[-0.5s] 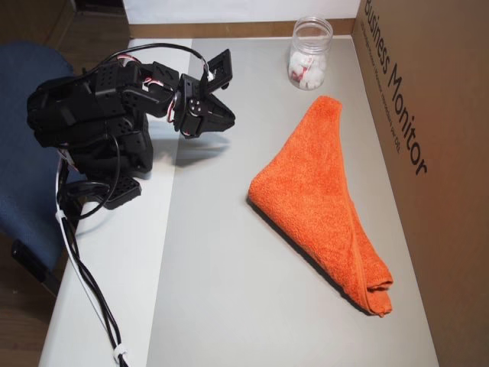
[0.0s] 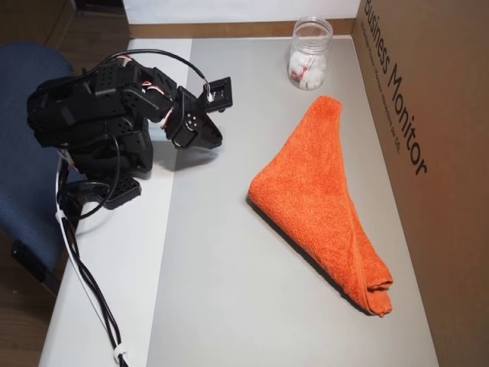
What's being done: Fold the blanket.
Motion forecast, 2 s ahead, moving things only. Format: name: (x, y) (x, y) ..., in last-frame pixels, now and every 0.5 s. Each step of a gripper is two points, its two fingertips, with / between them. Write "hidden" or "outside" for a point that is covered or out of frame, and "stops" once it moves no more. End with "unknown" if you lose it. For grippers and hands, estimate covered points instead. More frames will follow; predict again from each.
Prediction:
black robot gripper: (220, 145)/(222, 141) (208, 159)/(210, 155) (197, 169)/(200, 165) stops

